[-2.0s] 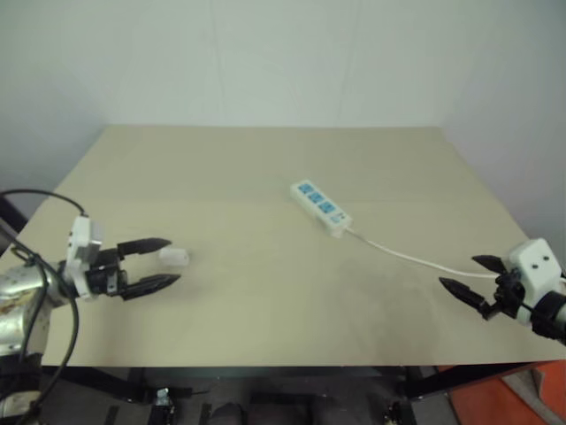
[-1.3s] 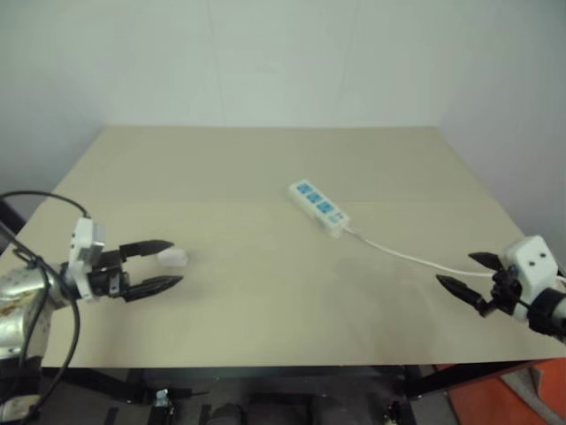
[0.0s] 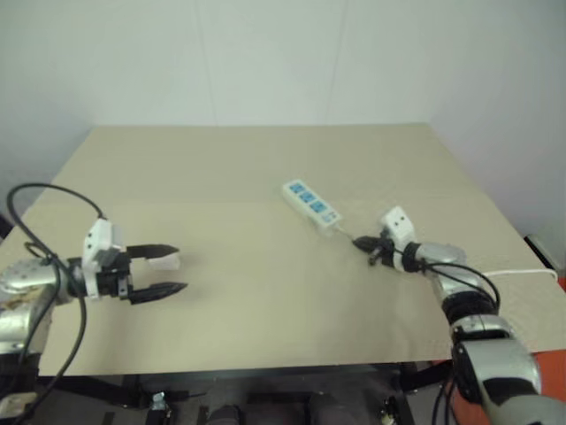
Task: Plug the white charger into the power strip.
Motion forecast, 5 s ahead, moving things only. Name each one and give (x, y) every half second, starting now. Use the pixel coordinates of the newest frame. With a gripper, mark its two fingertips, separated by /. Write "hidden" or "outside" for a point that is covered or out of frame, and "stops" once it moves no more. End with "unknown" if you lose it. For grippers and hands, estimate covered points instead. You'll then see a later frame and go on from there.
white power strip with blue sockets: (311, 206) (321, 238) (321, 238) (324, 238) (322, 238) (320, 239) (322, 238) (325, 238) (325, 238) (325, 238) (321, 242)
white charger: (164, 260) (166, 259) (166, 259) (166, 259) (166, 259) (166, 259) (168, 258) (169, 258) (171, 257) (172, 256) (206, 238)
left gripper: (180, 250)/(188, 284) (180, 249)/(187, 283) (180, 248)/(187, 282) (177, 240)/(186, 274) (176, 241)/(186, 274) (195, 208)/(198, 245) (188, 219)/(178, 252) (186, 237)/(171, 267) (184, 244)/(171, 272) (179, 248)/(175, 266) (210, 228)/(211, 245)
right gripper: (351, 242)/(355, 239) (371, 274)/(377, 266) (343, 272)/(367, 252) (328, 261)/(352, 246) (323, 261)/(348, 248) (324, 261)/(348, 247) (326, 260)/(351, 246) (327, 260)/(352, 247) (329, 260)/(354, 247) (329, 260)/(354, 247) (327, 267)/(349, 251)

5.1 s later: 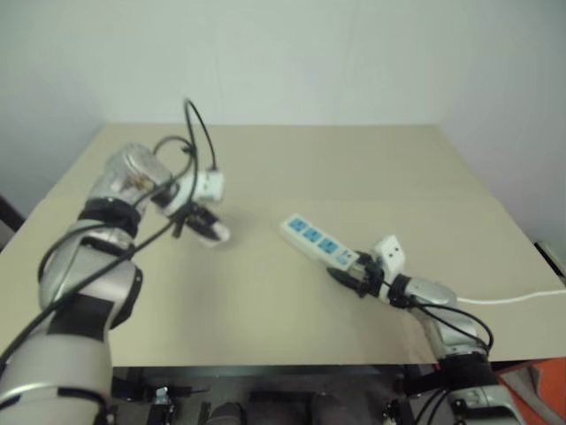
white power strip with blue sockets: (319, 243) (262, 282) (257, 287) stops
white charger: (214, 234) (237, 225) (247, 252) (258, 268) (270, 273) (274, 273) (274, 274) (272, 277) stops
left gripper: (218, 222)/(220, 240) (240, 210)/(243, 224) (249, 237)/(253, 252) (261, 254)/(265, 269) (272, 259)/(276, 274) (276, 259)/(280, 273) (276, 260)/(280, 275) (274, 264)/(278, 279) (272, 267)/(277, 282) (270, 269)/(273, 287) (259, 267)/(260, 294)
right gripper: (326, 268)/(348, 251) (289, 299)/(295, 267) (287, 303)/(289, 268) stops

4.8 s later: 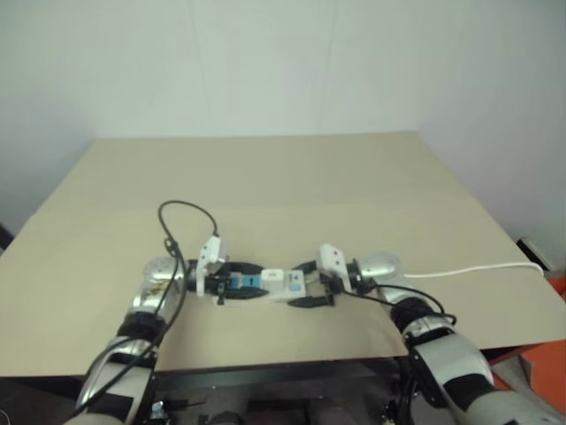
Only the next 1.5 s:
white power strip with blue sockets: (259, 287) (260, 286) (274, 276) (274, 276)
white charger: (272, 281) (273, 280) (288, 270) (288, 270)
left gripper: (266, 269)/(269, 292) (248, 264)/(248, 297) (184, 256)/(189, 291) (166, 261)/(173, 299)
right gripper: (287, 303)/(290, 270) (287, 302)/(291, 269) (354, 297)/(350, 260) (415, 311)/(409, 268)

